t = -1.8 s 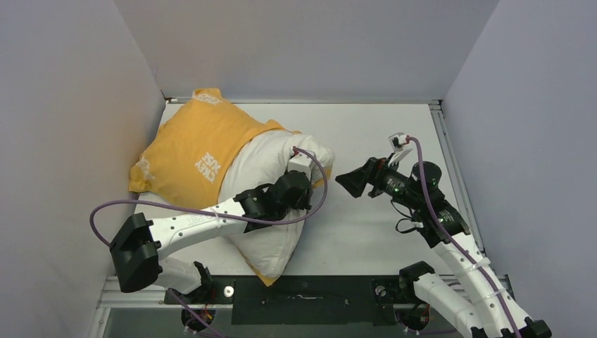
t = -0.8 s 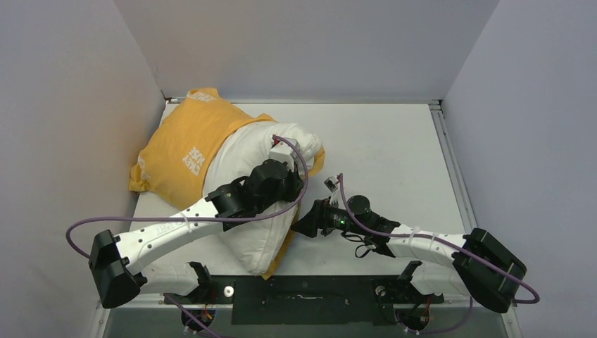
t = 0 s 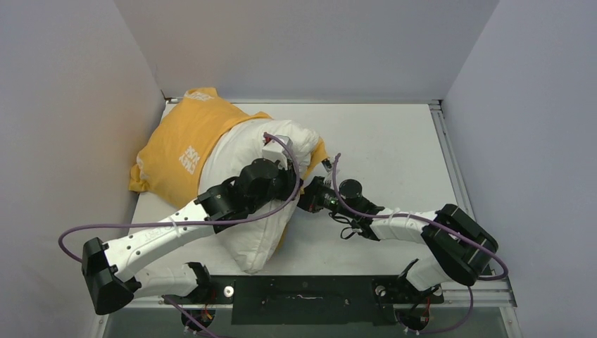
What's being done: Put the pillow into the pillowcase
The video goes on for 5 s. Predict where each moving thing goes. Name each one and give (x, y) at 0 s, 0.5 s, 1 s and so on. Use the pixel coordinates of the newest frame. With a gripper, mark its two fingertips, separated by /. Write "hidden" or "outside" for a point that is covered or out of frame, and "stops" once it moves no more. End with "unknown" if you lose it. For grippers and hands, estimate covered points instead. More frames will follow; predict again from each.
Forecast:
white pillow: (233, 176) (251, 169) (251, 164) (245, 156) (241, 155) (222, 157) (221, 157) (219, 155) (218, 150) (217, 146) (214, 147)
yellow pillowcase: (214, 165) (225, 163) (235, 167) (239, 168) (232, 164) (211, 156) (210, 157) (207, 155) (205, 151) stops
robot's left gripper: (298, 179)/(302, 180) (282, 170)/(305, 176) (272, 163)/(277, 164) (254, 155)/(257, 155) (266, 164)/(268, 164) (252, 177)/(254, 177) (246, 170)/(248, 170) (251, 178)/(273, 184) (255, 192)/(262, 193) (221, 175)/(245, 176) (219, 181)/(231, 182)
robot's right gripper: (288, 197)/(289, 197) (301, 195)/(302, 195) (312, 192)/(313, 192) (316, 189)/(317, 188) (325, 177)/(326, 176) (326, 213)/(336, 212) (296, 206)/(302, 206) (264, 176)/(270, 176) (261, 173)/(271, 174) (285, 197)/(300, 196) (287, 210)/(305, 206)

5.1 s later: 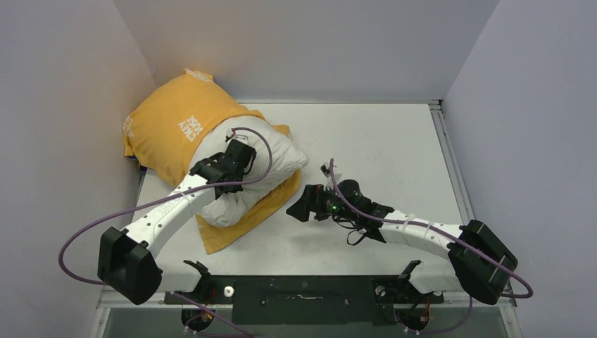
white pillow: (214, 148) (234, 154) (246, 157) stops
yellow pillowcase: (201, 150) (218, 159) (225, 163) (223, 163) (220, 161) (220, 163) (224, 166) (223, 166) (220, 164) stops
robot's left gripper: (225, 183)/(228, 184) (266, 182)/(268, 182) (281, 174)/(283, 174) (276, 168)/(279, 169) (276, 170)/(278, 171) (273, 171)/(276, 172) (266, 170)/(268, 170) (266, 167)/(269, 168) (266, 167)/(268, 168) stops
robot's right gripper: (287, 210)/(306, 206) (296, 213)/(314, 209) (302, 202)/(314, 202) (296, 202)/(301, 204) (279, 192)/(285, 196) (280, 196)/(281, 197) (300, 218)/(304, 220) (282, 204)/(286, 204) (277, 205)/(280, 206) (277, 198)/(279, 201) (278, 203)/(279, 204)

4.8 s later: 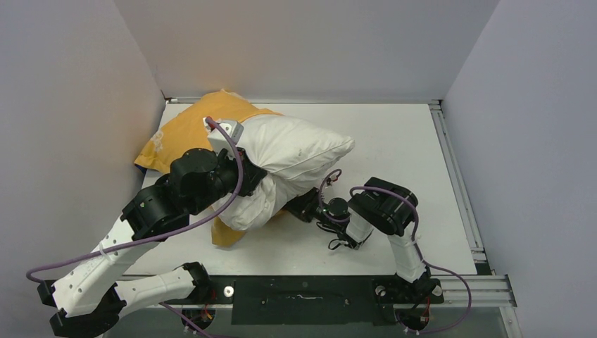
robot's left gripper: (263, 169)/(265, 170) (260, 169)/(262, 169) (255, 167)/(257, 167) (254, 168)/(256, 168) (250, 169)/(253, 169) (247, 170)/(250, 171) (251, 170)/(253, 171) (249, 170)/(251, 170) (247, 171)/(250, 171) (245, 170)/(248, 171) (250, 174)/(253, 174)
robot's right gripper: (281, 202)/(282, 204) (273, 193)/(274, 195) (268, 184)/(269, 186) (265, 175)/(268, 181) (257, 173)/(259, 176) (271, 191)/(271, 192) (280, 200)/(282, 201) (271, 189)/(276, 194) (264, 183)/(269, 188) (267, 186)/(268, 186) (284, 188)/(285, 188)

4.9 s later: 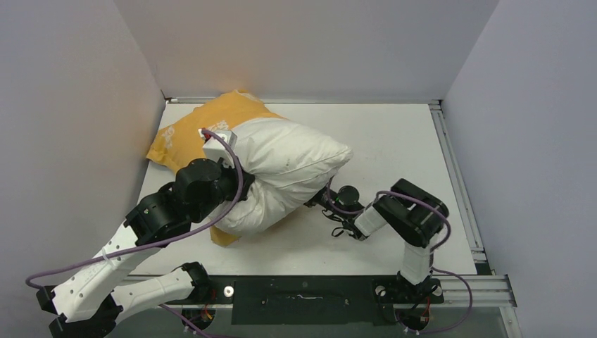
white pillow: (252, 162) (253, 157) (254, 151) (266, 147) (286, 145) (298, 150) (299, 150) (299, 150) (298, 149) (294, 148) (291, 146)
yellow pillowcase: (226, 162) (233, 162) (241, 163) (259, 165) (282, 155) (294, 138) stops
robot's left gripper: (250, 175)/(252, 175) (247, 156)/(249, 156) (242, 147)/(245, 147) (252, 137)/(254, 137) (281, 147)/(283, 147) (298, 199)/(302, 200) (279, 204)/(298, 209) (325, 209)/(350, 232) (331, 192)/(345, 209) (323, 175)/(325, 177) (320, 165)/(323, 166)
robot's right gripper: (283, 189)/(284, 189) (292, 181)/(293, 180) (290, 181)/(291, 180) (296, 181)/(296, 180) (294, 182)/(295, 181) (310, 182)/(310, 180) (323, 197)/(330, 194) (354, 183)/(381, 185) (370, 173)/(393, 182) (356, 193)/(374, 201) (330, 200)/(337, 203)

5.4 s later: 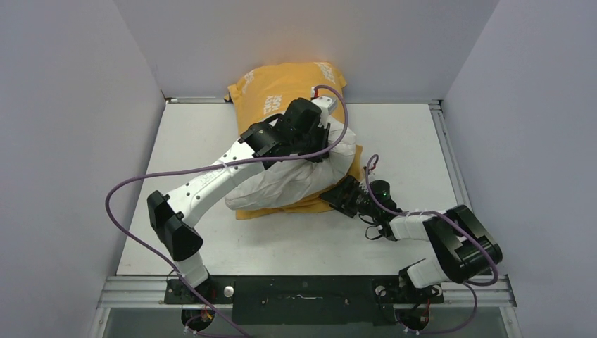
white pillow: (291, 144) (292, 142) (290, 142) (289, 141) (290, 142) (291, 143) (299, 147) (308, 144) (309, 148) (304, 153) (310, 152)
yellow pillowcase: (293, 135) (293, 135) (292, 134) (290, 134) (293, 135) (298, 139) (306, 144) (310, 145) (312, 146) (310, 146) (315, 145)
robot's left gripper: (324, 153)/(327, 154) (328, 151)/(331, 152) (326, 151)/(329, 152) (324, 149)/(327, 150) (324, 149)/(327, 150) (299, 135)/(302, 135) (311, 146)/(314, 147) (336, 160)/(339, 160) (338, 168)/(341, 169) (307, 181)/(324, 189) (326, 173)/(339, 180)
robot's right gripper: (320, 196)/(330, 203) (312, 177)/(324, 185) (313, 175)/(329, 181) (305, 167)/(321, 176) (319, 171)/(321, 171) (330, 172)/(331, 172) (328, 180)/(329, 179) (329, 176)/(330, 176) (330, 181)/(331, 180) stops

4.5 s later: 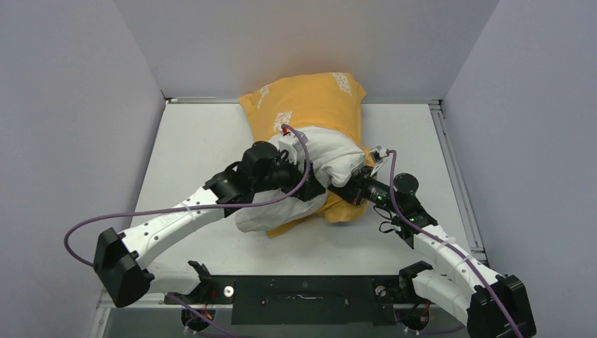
white pillow: (304, 153) (311, 152) (317, 151) (324, 149) (322, 152) (322, 149) (324, 143) (329, 133) (344, 133) (369, 141) (382, 147)
yellow pillowcase: (310, 146) (315, 145) (320, 145) (324, 145) (331, 147) (331, 145) (331, 140) (333, 136) (350, 140) (380, 151) (391, 162)
robot's left gripper: (308, 180)/(324, 189) (325, 173)/(338, 180) (329, 167)/(334, 167) (358, 180)/(360, 181) (334, 188)/(346, 195) (254, 206)/(279, 210) (273, 216)/(282, 217) (323, 179)/(325, 180) (336, 155)/(338, 155) (322, 143)/(324, 143) (337, 138)/(340, 139)
robot's right gripper: (330, 185)/(331, 184) (331, 182)/(332, 182) (340, 183)/(341, 182) (346, 176)/(347, 176) (345, 185)/(347, 184) (343, 180)/(345, 179) (341, 179)/(342, 178) (336, 171)/(337, 171) (332, 162)/(332, 161) (321, 174)/(322, 173) (321, 189)/(321, 187)

